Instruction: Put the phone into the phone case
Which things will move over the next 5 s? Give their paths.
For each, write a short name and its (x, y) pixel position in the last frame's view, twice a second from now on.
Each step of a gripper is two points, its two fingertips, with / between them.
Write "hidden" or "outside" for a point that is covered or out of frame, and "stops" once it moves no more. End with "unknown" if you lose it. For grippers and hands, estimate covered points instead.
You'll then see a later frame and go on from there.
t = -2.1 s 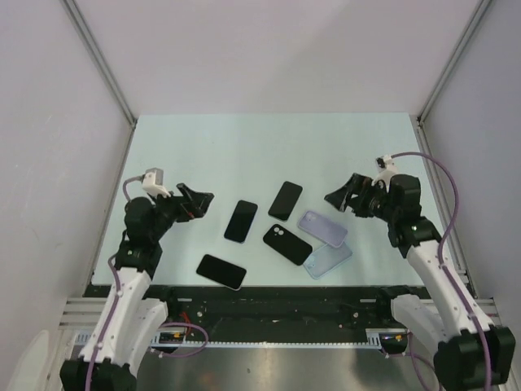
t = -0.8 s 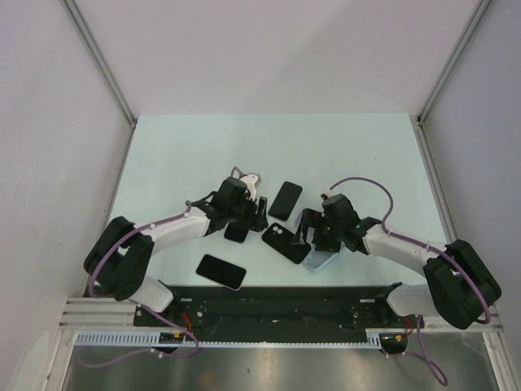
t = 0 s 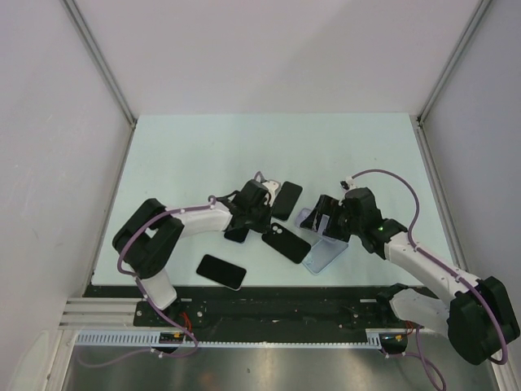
black phone case: (287, 244) (279, 240) (274, 241) (272, 246) stops
robot's left gripper: (267, 227)/(269, 228) (257, 233)/(257, 233) (250, 235)/(250, 235) (246, 239)/(256, 238) (242, 222)/(267, 222) (239, 220)/(263, 222) (225, 227)/(248, 225) (217, 233)/(240, 230) (212, 228)/(236, 224) (214, 222)/(237, 219) (228, 227)/(247, 224)
robot's right gripper: (301, 225)/(322, 232) (303, 226)/(324, 233) (303, 228)/(324, 234) (303, 228)/(324, 233) (303, 229)/(324, 233) (299, 228)/(319, 232) (282, 230)/(302, 233) (269, 239)/(289, 240) (255, 212)/(274, 216) (240, 202)/(256, 210) (230, 197)/(246, 205)

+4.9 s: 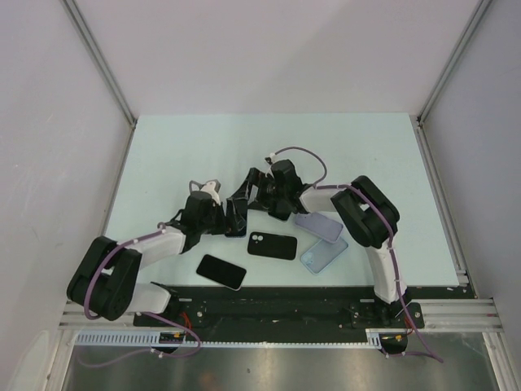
blue-edged phone with black screen: (237, 216) (246, 210) (254, 206) (251, 208) (247, 211) (244, 213) (244, 213) (243, 213) (244, 211) (248, 210) (248, 209)
robot's left gripper: (225, 224)/(245, 222) (239, 228)/(257, 226) (254, 222)/(270, 220) (241, 205)/(259, 207) (207, 206)/(227, 201) (211, 220)/(231, 213) (217, 211)/(236, 205) (222, 210)/(239, 204) (227, 202)/(241, 198) (240, 206)/(242, 206) (243, 207)/(243, 207)
robot's right gripper: (232, 198)/(248, 206) (223, 195)/(240, 203) (226, 194)/(244, 200) (238, 197)/(259, 200) (254, 207)/(276, 209) (253, 213)/(275, 217) (248, 208)/(268, 213) (246, 207)/(265, 213) (246, 209)/(265, 215) (247, 212)/(266, 219) (250, 213)/(269, 220)

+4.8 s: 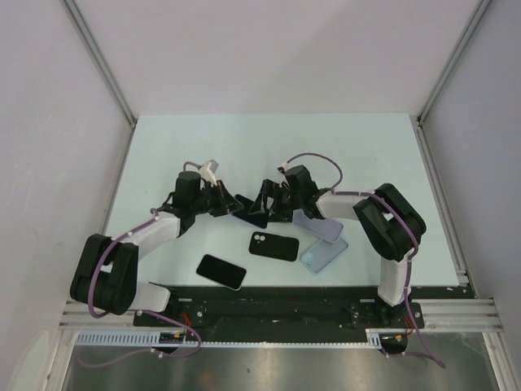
blue-edged phone with black screen: (248, 210) (248, 208) (254, 203) (260, 198) (260, 197) (260, 202) (270, 207) (285, 225) (285, 232) (282, 236) (280, 239)
robot's left gripper: (242, 206)/(242, 206) (240, 204)/(241, 204) (245, 194)/(245, 194) (244, 191)/(244, 191) (244, 191)/(244, 191) (242, 189)/(246, 194) (229, 192)/(242, 194) (213, 207)/(234, 204) (215, 222)/(237, 218) (225, 227)/(248, 225) (230, 227)/(254, 226)
robot's right gripper: (249, 212)/(267, 219) (254, 201)/(272, 207) (287, 185)/(298, 187) (277, 207)/(280, 204) (273, 208)/(273, 207) (273, 211)/(273, 211) (281, 215)/(281, 215) (295, 230)/(295, 231) (293, 234)/(293, 234) (289, 244)/(290, 245) (288, 244)/(288, 244)

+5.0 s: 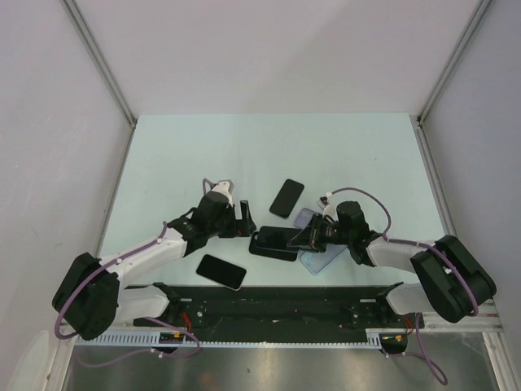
blue-edged phone with black screen: (280, 239) (277, 241) (273, 243) (270, 243) (267, 242) (265, 242) (265, 241) (265, 240) (261, 239) stops
black phone case: (274, 246) (273, 247) (273, 248) (270, 247) (267, 246) (265, 245) (265, 245) (265, 244) (261, 242) stops
robot's left gripper: (230, 227)/(254, 226) (238, 229)/(261, 229) (243, 230)/(265, 230) (247, 231)/(268, 232) (247, 233)/(268, 234) (241, 229)/(261, 229) (243, 236)/(259, 235) (245, 235)/(261, 233) (239, 230)/(257, 231) (240, 233)/(254, 234) (245, 239)/(255, 240)
robot's right gripper: (288, 244)/(288, 244) (285, 247)/(286, 248) (284, 248)/(284, 249) (282, 248)/(282, 249) (277, 246)/(278, 247) (276, 246)/(276, 246) (275, 245)/(275, 246) (275, 244)/(275, 245) (272, 243)/(272, 244) stops

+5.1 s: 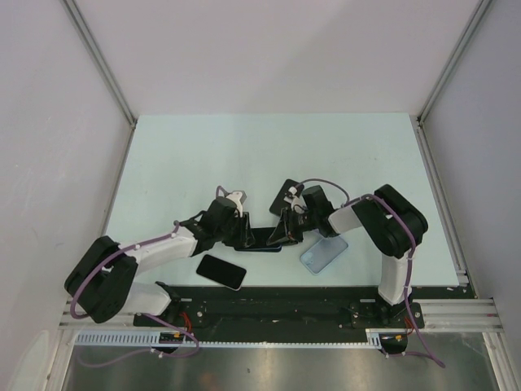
robot's left gripper: (246, 240)/(254, 240) (249, 236)/(256, 237) (251, 234)/(258, 235) (251, 235)/(258, 235) (251, 236)/(257, 236) (251, 236)/(257, 236) (251, 236)/(257, 236) (252, 235)/(258, 236) (256, 236)/(262, 236) stops
robot's right gripper: (268, 243)/(270, 245) (264, 242)/(272, 244) (266, 242)/(278, 242) (270, 239)/(284, 238) (285, 231)/(303, 229) (290, 236)/(302, 238) (287, 239)/(290, 239) (287, 240)/(289, 240) (287, 242)/(290, 243) (288, 242)/(291, 242) (282, 241)/(295, 236)

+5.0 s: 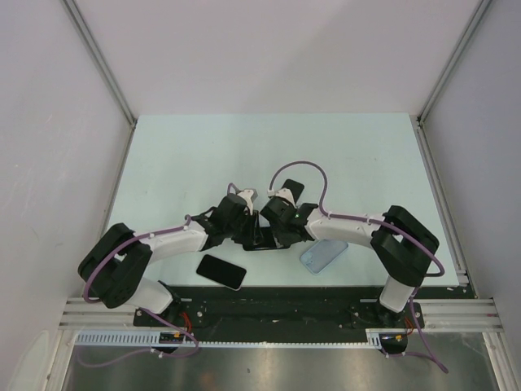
blue-edged phone with black screen: (267, 238) (267, 238) (266, 238) (264, 237) (253, 245) (248, 248) stops
black phone case: (267, 238) (267, 238) (266, 238) (264, 238) (253, 245) (248, 248) stops
robot's left gripper: (256, 238)/(263, 239) (256, 239)/(262, 239) (256, 239)/(262, 239) (256, 239)/(262, 239) (254, 240)/(261, 241) (258, 242)/(262, 243) (263, 244)/(265, 244) stops
robot's right gripper: (282, 240)/(294, 236) (283, 238)/(299, 237) (281, 230)/(287, 231) (281, 231)/(284, 231) (269, 249)/(272, 249) (276, 260)/(281, 259) (270, 252)/(277, 253) (271, 252)/(273, 252) (272, 254)/(274, 254) (269, 250)/(280, 248) (269, 238)/(278, 238)

